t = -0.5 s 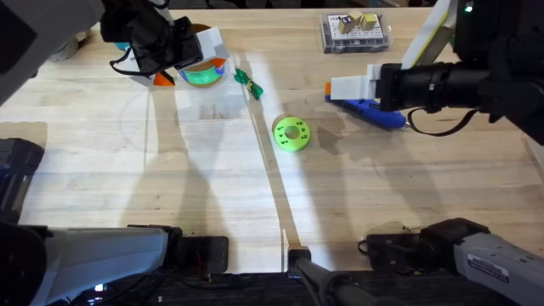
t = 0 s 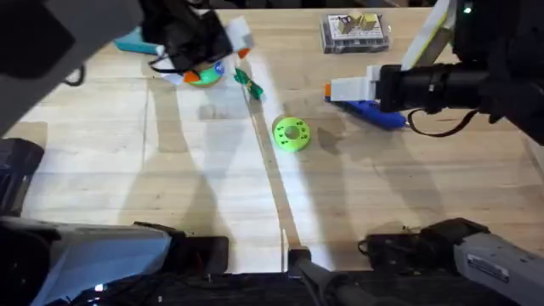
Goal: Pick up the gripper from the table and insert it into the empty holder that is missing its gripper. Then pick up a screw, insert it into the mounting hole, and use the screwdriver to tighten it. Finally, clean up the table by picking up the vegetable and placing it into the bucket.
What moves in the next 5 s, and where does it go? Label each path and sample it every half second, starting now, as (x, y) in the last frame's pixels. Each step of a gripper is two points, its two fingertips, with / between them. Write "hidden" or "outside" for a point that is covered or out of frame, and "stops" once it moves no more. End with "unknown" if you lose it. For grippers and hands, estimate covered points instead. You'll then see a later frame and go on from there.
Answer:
green toy vegetable: (248, 83) (249, 86) (250, 88) (227, 71) (194, 49) (192, 54) stops
left gripper: (196, 80)/(244, 55) (218, 85)/(250, 68) (239, 90)/(255, 81) (221, 73)/(231, 67) (182, 51)/(197, 40) (164, 61)/(205, 34) (149, 64)/(191, 47) (141, 78)/(184, 64) (135, 94)/(180, 82) (133, 98)/(179, 85) (126, 95)/(180, 84)
right gripper: (326, 91)/(326, 87) (326, 91)/(326, 86) (326, 90)/(326, 86) (326, 90)/(326, 85) (326, 89)/(326, 85) (326, 89)/(326, 84) (343, 81)/(343, 77) (355, 79)/(355, 74) (364, 79)/(364, 74) (366, 80)/(366, 75) (371, 86)/(399, 76)

